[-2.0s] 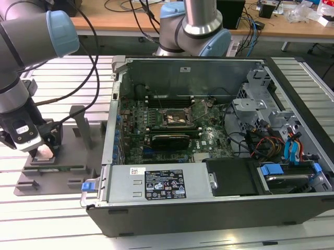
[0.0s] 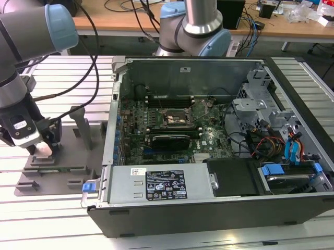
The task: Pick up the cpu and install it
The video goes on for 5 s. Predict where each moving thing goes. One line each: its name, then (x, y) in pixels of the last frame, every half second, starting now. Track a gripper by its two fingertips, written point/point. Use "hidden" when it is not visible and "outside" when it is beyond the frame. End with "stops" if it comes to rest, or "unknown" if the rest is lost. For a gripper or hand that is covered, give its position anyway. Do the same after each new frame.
silver square CPU: (43, 151) (42, 149) (40, 146) (39, 144) (37, 141) (35, 139) (33, 136) (31, 134) (29, 131) (27, 129) (25, 127)
gripper: (62, 154)/(45, 156) (61, 153)/(44, 155) (61, 151)/(43, 153) (60, 150)/(41, 152) (58, 147)/(40, 149) (56, 145)/(37, 147) (55, 142)/(35, 144) (53, 139)/(34, 141) (52, 138)/(32, 140) (51, 136)/(31, 138) (50, 134)/(29, 136)

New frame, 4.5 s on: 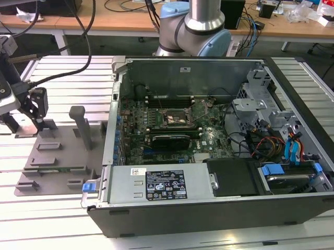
silver square CPU: (27, 129) (25, 127) (23, 125) (22, 123) (19, 120) (17, 116) (14, 113) (13, 108) (13, 102) (10, 96) (7, 90)
gripper: (51, 136)/(31, 138) (50, 134)/(29, 136) (48, 132)/(28, 134) (47, 130)/(26, 132) (45, 128)/(24, 130) (44, 125)/(23, 127) (43, 123)/(21, 125) (41, 120)/(19, 122) (41, 114)/(19, 116) (39, 108)/(16, 110) (36, 104)/(13, 105)

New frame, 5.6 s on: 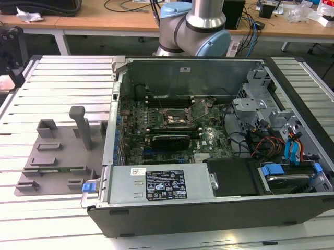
silver square CPU: (4, 83) (13, 83) (22, 83) (31, 83) (40, 83) (51, 83) (61, 83) (72, 82) (85, 82) (97, 82) (106, 81)
gripper: (33, 98)/(9, 100) (37, 98)/(13, 100) (46, 98)/(23, 100) (56, 97)/(32, 99) (64, 97)/(41, 99) (72, 96)/(49, 98) (82, 96)/(60, 98) (94, 95)/(71, 97) (104, 95)/(82, 96) (114, 94)/(92, 96) (122, 94)/(101, 95)

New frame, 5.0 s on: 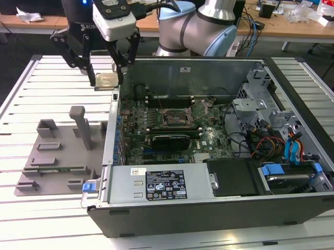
silver square CPU: (106, 81) (114, 81) (124, 80) (137, 79) (151, 80) (156, 80) (159, 81) (160, 81) (161, 82) (162, 83) (163, 85)
gripper: (122, 94)/(101, 95) (130, 93)/(109, 95) (140, 92)/(118, 94) (151, 90)/(130, 92) (164, 90)/(144, 91) (167, 90)/(147, 92) (168, 90)/(149, 92) (170, 91)/(150, 92) (171, 91)/(152, 93) (172, 92)/(153, 94) (173, 94)/(153, 96)

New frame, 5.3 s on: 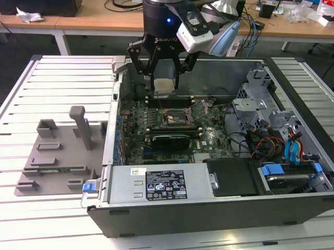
silver square CPU: (164, 86) (169, 86) (175, 85) (180, 85) (183, 85) (186, 86) (188, 87) (189, 89) (190, 92) (190, 94) (191, 96)
gripper: (173, 95)/(154, 96) (178, 93)/(160, 94) (183, 92)/(165, 94) (187, 92)/(169, 94) (190, 93)/(172, 94) (193, 93)/(175, 94) (196, 92)/(178, 94) (196, 95)/(179, 96) (196, 97)/(179, 99) (197, 99)/(180, 101) (197, 102)/(181, 103)

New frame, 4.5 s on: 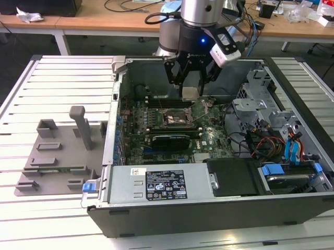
silver square CPU: (190, 94) (191, 96) (191, 98) (192, 101) stops
gripper: (197, 99)/(180, 101) (197, 102)/(181, 103) (198, 104)/(181, 105) (198, 105)/(181, 107) stops

